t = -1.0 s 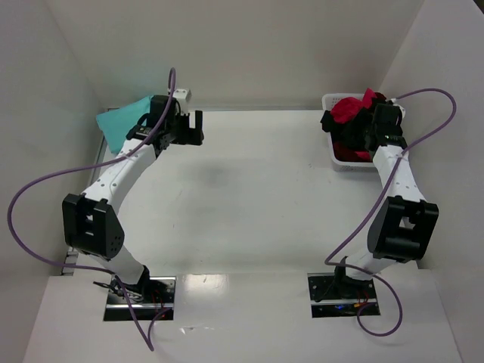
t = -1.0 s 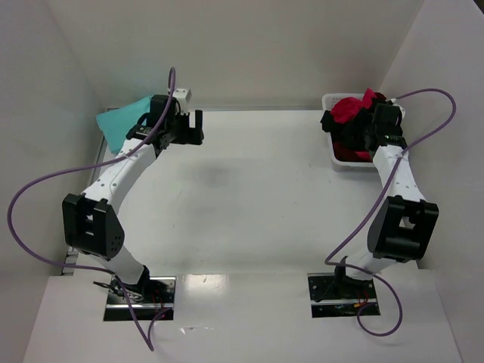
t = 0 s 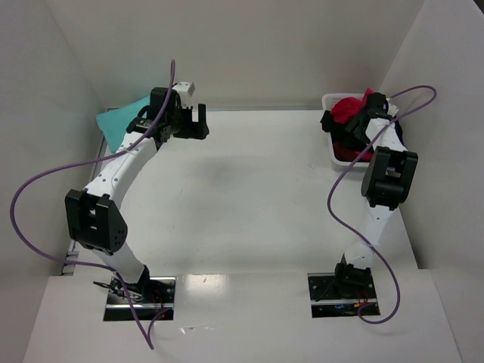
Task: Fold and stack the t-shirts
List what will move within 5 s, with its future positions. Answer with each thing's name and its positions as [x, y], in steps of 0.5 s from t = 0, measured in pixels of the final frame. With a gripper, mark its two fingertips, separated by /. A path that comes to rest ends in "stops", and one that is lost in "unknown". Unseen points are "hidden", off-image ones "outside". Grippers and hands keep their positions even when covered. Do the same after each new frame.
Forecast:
black t-shirt: [355, 127] [352, 125] [338, 116] [302, 115] [264, 127] [247, 122] [240, 129] [228, 152] [202, 170] [209, 156] [205, 177]
robot's left gripper: [185, 128]/[208, 131] [182, 130]/[205, 132] [199, 127]/[219, 130] [235, 132]/[246, 142] [263, 142]/[264, 143] [216, 106]/[216, 106] [193, 102]/[193, 102] [185, 128]/[185, 128] [197, 106]/[197, 106] [208, 132]/[208, 132] [186, 87]/[186, 87]
robot's right gripper: [354, 135]/[372, 148] [365, 143]/[365, 143] [364, 96]/[364, 96] [314, 78]/[314, 78] [283, 104]/[283, 104] [297, 96]/[297, 96] [291, 93]/[291, 93] [283, 141]/[283, 141] [271, 181]/[288, 189] [273, 178]/[293, 185] [272, 151]/[294, 157]

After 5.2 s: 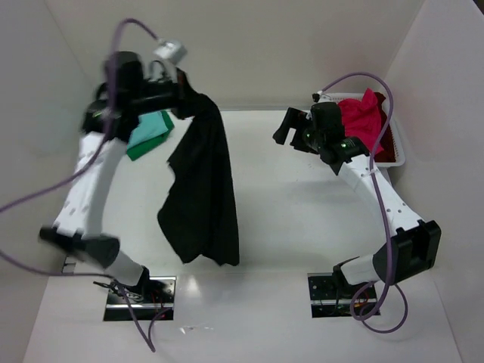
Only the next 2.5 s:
black t-shirt: [202, 189] [229, 215] stops
robot's left gripper: [214, 105]/[214, 105] [205, 138]/[222, 138] [201, 169]/[220, 170] [197, 200]/[216, 197] [196, 195]/[215, 190] [193, 194]/[209, 188]
robot's right gripper: [274, 135]/[298, 142] [271, 140]/[294, 146] [256, 153]/[278, 158] [255, 157]/[277, 161] [257, 160]/[280, 164] [258, 160]/[281, 163]

